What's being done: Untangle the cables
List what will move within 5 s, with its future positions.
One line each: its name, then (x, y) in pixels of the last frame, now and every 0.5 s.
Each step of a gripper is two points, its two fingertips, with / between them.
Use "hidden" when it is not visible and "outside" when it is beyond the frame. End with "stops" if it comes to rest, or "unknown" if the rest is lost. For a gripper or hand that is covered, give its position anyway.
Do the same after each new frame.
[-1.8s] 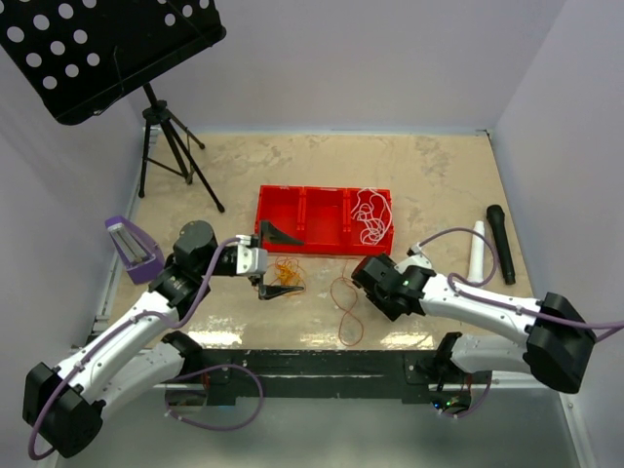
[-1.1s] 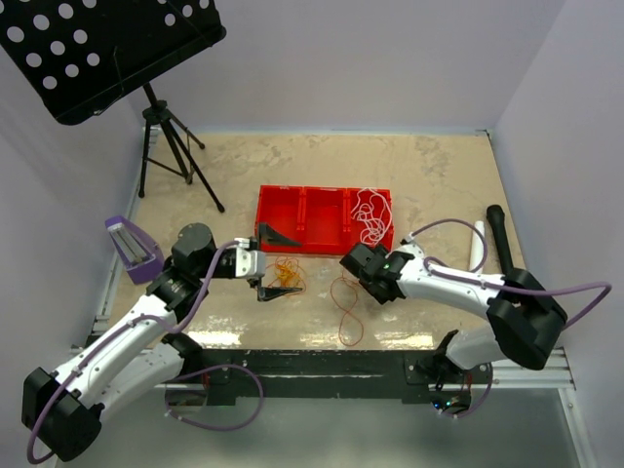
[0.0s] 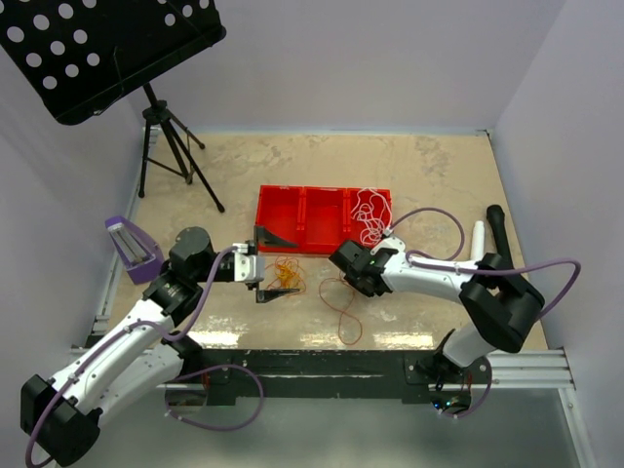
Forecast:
orange cable: (342, 306) (340, 304) (340, 261) (346, 193) (347, 142) (331, 135) (300, 155) (305, 181) (310, 206) (303, 205) (305, 220)
robot's left gripper: (298, 247)/(299, 288) (297, 248)/(299, 288) (296, 246)/(298, 286) (295, 245)/(298, 285) (294, 236)/(302, 275) (292, 225)/(307, 260) (302, 199)/(321, 229) (311, 203)/(311, 203) (311, 182)/(311, 182) (309, 168)/(309, 168) (312, 168)/(312, 168)
robot's right gripper: (355, 277)/(363, 283) (357, 277)/(357, 277) (356, 209)/(356, 209) (351, 122)/(351, 122) (357, 58)/(357, 58) (340, 30)/(340, 30) (309, 67)/(309, 67) (346, 108)/(346, 108) (337, 207)/(337, 207) (321, 195)/(348, 195) (311, 201)/(337, 190)

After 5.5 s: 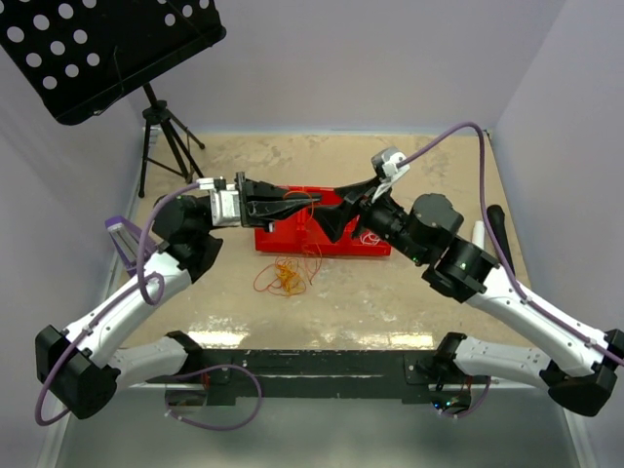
orange cable: (308, 236) (313, 240) (305, 237) (304, 243) (315, 230) (325, 197) (321, 174) (322, 185) (321, 207) (321, 216) (320, 221)
robot's left gripper: (321, 194)/(321, 194) (317, 205)/(317, 205) (311, 214)/(311, 214) (312, 213)/(312, 213) (311, 213)/(311, 213) (300, 179)/(305, 233) (267, 191)/(289, 231) (261, 191)/(286, 226) (257, 184)/(286, 214) stops
robot's right gripper: (309, 208)/(333, 190) (320, 239)/(334, 206) (317, 244)/(326, 205) (294, 253)/(300, 216) (289, 233)/(289, 233) (323, 167)/(323, 167) (314, 149)/(314, 149) (326, 145)/(326, 145) (317, 168)/(317, 168) (326, 190)/(326, 190) (318, 209)/(319, 209)

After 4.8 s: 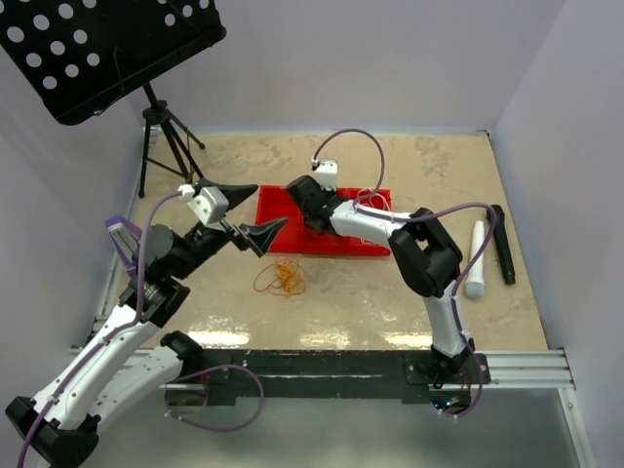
robot's left gripper: (257, 186)/(286, 215) (258, 185)/(286, 216) (261, 187)/(288, 219) (260, 187)/(287, 219) (260, 189)/(287, 220) (258, 189)/(286, 220) (257, 188)/(285, 219) (256, 188)/(284, 219) (256, 188)/(284, 219) (262, 205)/(288, 237) (269, 237)/(287, 269)
robot's right gripper: (325, 206)/(325, 206) (310, 210)/(326, 211) (305, 179)/(321, 181) (299, 193)/(310, 193) (298, 184)/(309, 184) (288, 189)/(297, 189) (300, 195)/(300, 195) (319, 195)/(319, 195) (313, 216)/(313, 216) (305, 188)/(318, 190) (317, 234)/(328, 234)

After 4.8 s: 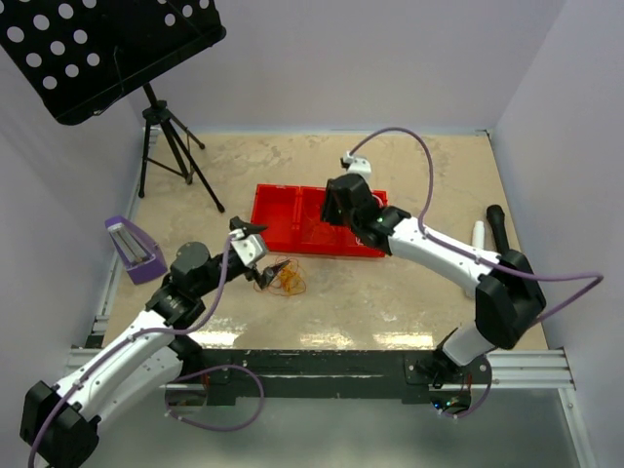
orange cable: (279, 276) (279, 276) (279, 276) (279, 276) (279, 276) (279, 276) (279, 276) (279, 275) (279, 273) (285, 256) (279, 269)
yellow cable tangle: (288, 278) (288, 278) (288, 278) (288, 278) (288, 278) (288, 278) (288, 278) (288, 278) (290, 278) (289, 263) (282, 280)
robot's left gripper: (268, 227)/(288, 259) (270, 240)/(283, 269) (283, 261)/(285, 271) (285, 261)/(285, 261) (286, 250)/(288, 258) (284, 252)/(287, 267) (284, 251)/(285, 261) (283, 253)/(284, 262) (284, 254)/(284, 254) (286, 234)/(286, 234) (286, 243)/(286, 243)
robot's right gripper: (320, 208)/(331, 209) (309, 253)/(319, 253) (308, 250)/(317, 249) (307, 251)/(317, 250) (309, 254)/(319, 252) (310, 253)/(320, 252) (310, 254)/(320, 252) (310, 254)/(320, 252) (310, 254)/(319, 253) (303, 251)/(319, 245) (283, 262)/(296, 251)

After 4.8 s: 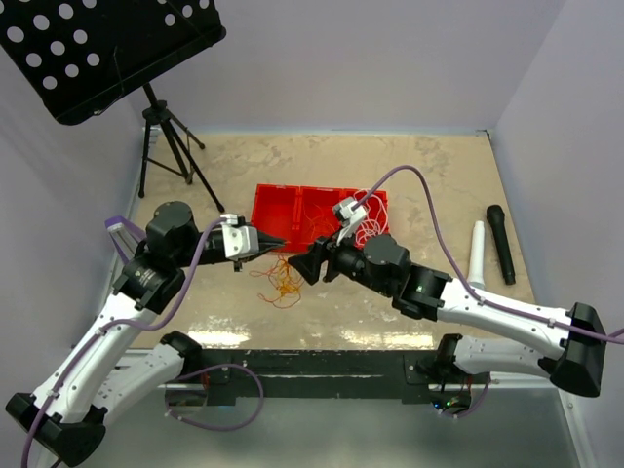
orange cable: (279, 273) (279, 261) (288, 255) (289, 274) (297, 267) (287, 250) (268, 228) (257, 216) (264, 223) (290, 188) (299, 189)
yellow cable tangle: (284, 285) (280, 270) (285, 270) (291, 297) (307, 311) (305, 308) (302, 306) stops
robot's left gripper: (285, 242)/(285, 242) (285, 241)/(285, 241) (281, 236)/(281, 236) (280, 234)/(280, 234) (279, 224)/(279, 224) (269, 211)/(269, 211) (232, 173)/(232, 173) (210, 160)/(210, 160) (267, 179)/(267, 179) (290, 162)/(290, 162) (297, 149)/(297, 149)
robot's right gripper: (289, 259)/(306, 247) (280, 277)/(293, 267) (290, 278)/(304, 270) (299, 276)/(313, 270) (289, 273)/(303, 264) (285, 279)/(294, 275) (287, 284)/(295, 281) (291, 282)/(295, 280) (282, 239)/(284, 238) (313, 203)/(314, 203) (299, 201)/(315, 201)

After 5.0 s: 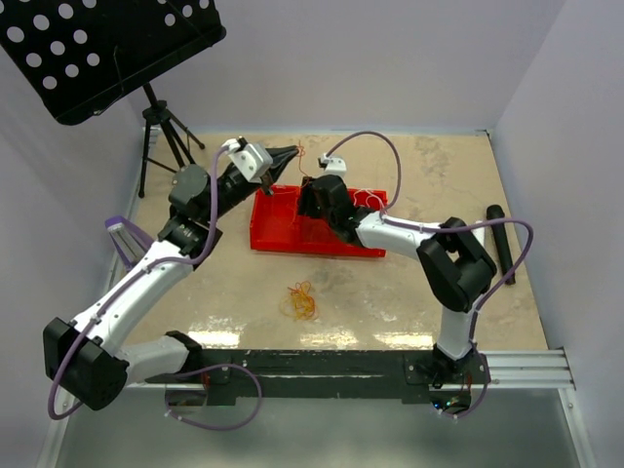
orange cable: (299, 189) (311, 190) (323, 199) (324, 212) (321, 233) (320, 239) stops
robot's left gripper: (297, 148)/(297, 148) (305, 134)/(305, 134) (322, 137)/(322, 137) (321, 152)/(321, 152) (324, 190)/(324, 190) (330, 209)/(330, 209) (330, 209)/(331, 219) (321, 186)/(326, 213) (308, 240)/(300, 264) (312, 255)/(301, 269) (312, 259)/(305, 265)
robot's right gripper: (299, 200)/(317, 201) (308, 179)/(328, 181) (347, 179)/(366, 187) (369, 172)/(387, 182) (368, 178)/(386, 188) (368, 180)/(386, 189) (370, 181)/(387, 190) stops

